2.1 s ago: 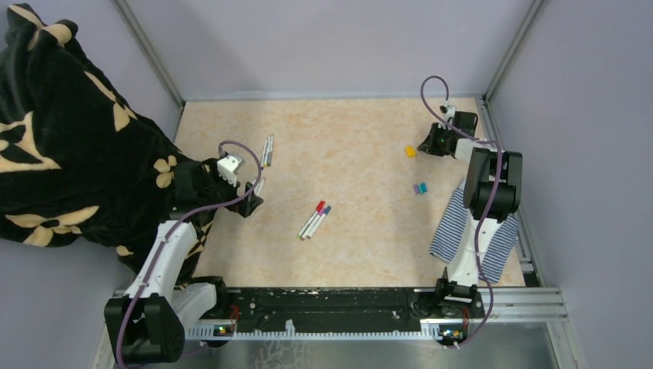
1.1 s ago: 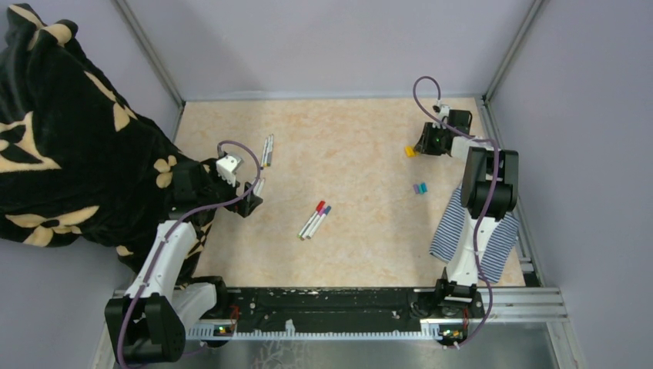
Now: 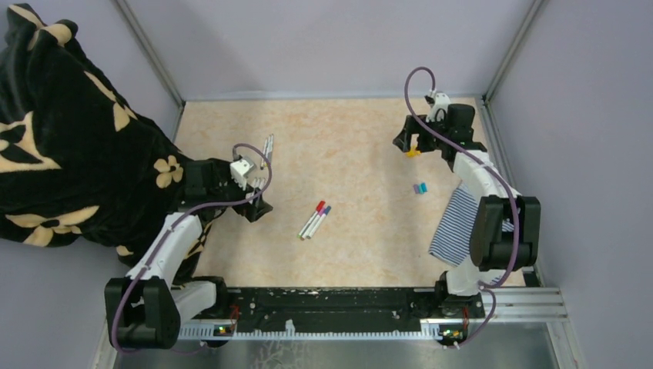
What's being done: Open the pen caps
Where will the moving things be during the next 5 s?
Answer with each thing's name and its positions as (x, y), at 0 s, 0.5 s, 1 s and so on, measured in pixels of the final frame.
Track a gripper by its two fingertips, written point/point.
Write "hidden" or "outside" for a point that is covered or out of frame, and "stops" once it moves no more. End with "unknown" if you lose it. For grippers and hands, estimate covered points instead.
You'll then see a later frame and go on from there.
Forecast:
red pen cap: (320, 206) (320, 206) (320, 206) hidden hidden (319, 201) (319, 198) (327, 194) (337, 208) (339, 214) (338, 215)
white pen with red tip: (309, 222) (309, 222) (309, 222) (309, 222) (306, 219) (303, 212) (303, 208) (308, 202) (317, 216) (318, 221) (318, 221)
robot's left gripper: (256, 190)/(272, 207) (281, 195)/(296, 216) (296, 195)/(310, 215) (298, 202)/(312, 220) (300, 205)/(311, 220) (305, 210)/(306, 211) (305, 210)/(305, 210) (313, 200)/(313, 200) (319, 215)/(319, 215) (320, 221)/(320, 221) (321, 221)/(321, 221)
robot's right gripper: (395, 141)/(417, 138) (387, 151)/(408, 144) (385, 154)/(406, 145) (383, 155)/(404, 146) (383, 154)/(403, 144) (382, 154)/(402, 144) (371, 175)/(383, 157) (363, 194)/(368, 169) (352, 218)/(350, 192) (341, 219)/(340, 197) (335, 220)/(335, 204)

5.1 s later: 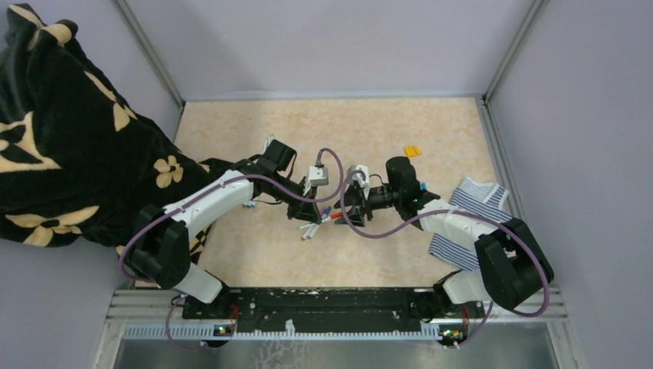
red pen cap: (338, 215) (338, 215) (338, 215) (339, 216) (339, 215) (339, 214) (341, 211) (343, 208) (350, 199) (354, 191) (355, 188)
white pen with red tip: (318, 221) (318, 221) (318, 222) (318, 222) (318, 221) (318, 220) (320, 217) (321, 214) (311, 205) (286, 182) (258, 156)
robot's left gripper: (321, 221)/(321, 221) (321, 221)/(321, 221) (321, 221)/(321, 221) (321, 221)/(321, 222) (321, 218)/(321, 226) (321, 220)/(321, 220) (320, 212)/(320, 212) (325, 213)/(325, 213) (316, 208)/(316, 208) (298, 191)/(298, 191) (264, 154)/(264, 154)
robot's right gripper: (334, 221)/(333, 207) (333, 221)/(333, 215) (333, 222)/(333, 213) (333, 218)/(333, 216) (333, 216)/(333, 215) (334, 214)/(334, 212) (334, 206)/(334, 204) (339, 207)/(339, 205) (347, 198)/(347, 196) (350, 192)/(350, 190) (351, 188)/(351, 187)

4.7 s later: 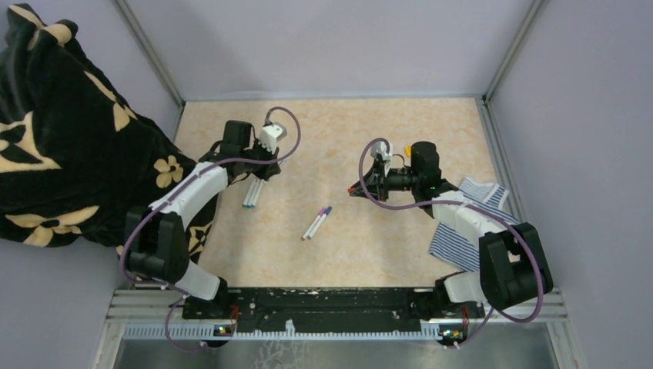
white pen with red tip: (270, 165) (247, 148) (252, 150) (257, 152) (258, 153) stops
robot's left gripper: (280, 171)/(280, 171) (251, 149)/(251, 149) (255, 150)/(255, 150) (258, 154)/(259, 153) (258, 155)/(260, 154) (258, 155)/(261, 154) (257, 154)/(261, 153) (249, 151)/(264, 148) (255, 140)/(278, 142) (264, 138)/(288, 146) (258, 141)/(281, 151)

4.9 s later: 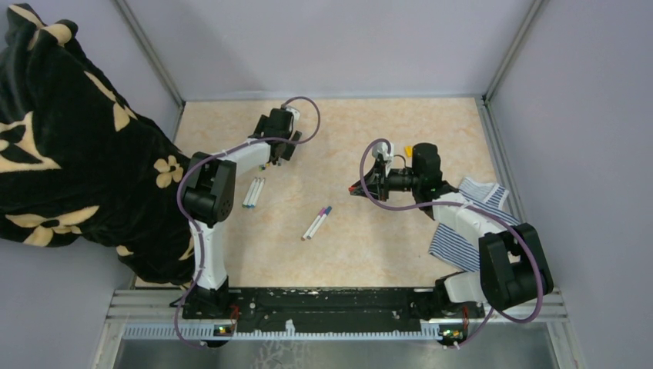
red pen cap: (355, 189) (355, 189) (355, 189) (355, 189) (355, 189) (355, 189) (355, 189) (364, 174) (392, 150) (413, 141) (421, 141)
robot's left gripper: (259, 140)/(282, 150) (255, 141)/(278, 151) (255, 138)/(278, 148) (251, 136)/(274, 145) (251, 136)/(274, 145) (254, 136)/(278, 144) (255, 136)/(278, 145) (254, 130)/(278, 139) (248, 159)/(270, 170) (259, 186)/(276, 204) (263, 189)/(277, 209)
robot's right gripper: (351, 189)/(351, 187) (351, 189)/(351, 187) (351, 189)/(351, 187) (351, 189)/(351, 187) (351, 189)/(351, 187) (351, 189)/(351, 187) (351, 189)/(351, 187) (359, 175)/(360, 174) (391, 148)/(392, 147) (413, 139)/(414, 139) (422, 140)/(423, 140)

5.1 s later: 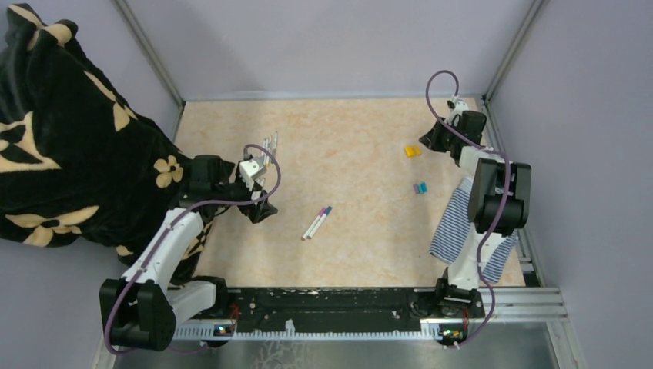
robot's left gripper: (263, 189)/(278, 210) (264, 190)/(278, 211) (264, 191)/(277, 211) (264, 191)/(277, 211) (264, 191)/(277, 212) (266, 193)/(279, 213) (275, 196)/(289, 215) (289, 195)/(304, 215) (297, 202)/(312, 222) (300, 206)/(315, 226) (302, 206)/(312, 218)
robot's right gripper: (422, 140)/(423, 140) (423, 143)/(424, 143) (422, 141)/(424, 142) (418, 145)/(422, 146) (416, 145)/(422, 146) (416, 139)/(426, 141) (404, 137)/(428, 135) (410, 133)/(438, 130) (404, 147)/(431, 141) stops

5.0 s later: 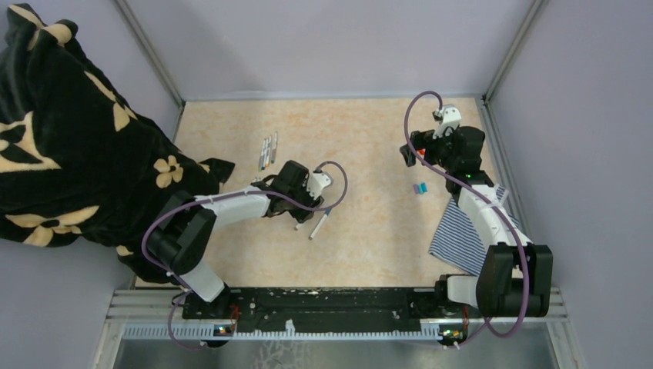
white pen with pink cap: (308, 215) (305, 209) (299, 207) (304, 200) (312, 195) (317, 203) (320, 208) stops
robot's left gripper: (304, 207)/(311, 216) (307, 209)/(307, 209) (301, 207)/(301, 207) (306, 201)/(306, 201) (316, 195)/(316, 195) (322, 204)/(322, 204) (324, 207)/(324, 207) (324, 208)/(324, 208) (325, 210)/(325, 210) (323, 207)/(325, 214) (323, 207)/(325, 216)
robot's right gripper: (401, 148)/(428, 141) (396, 151)/(421, 143) (381, 158)/(399, 147) (364, 172)/(374, 159) (353, 187)/(359, 174) (339, 196)/(344, 185) (333, 204)/(337, 197) (333, 205)/(335, 201) (332, 205)/(332, 204) stops

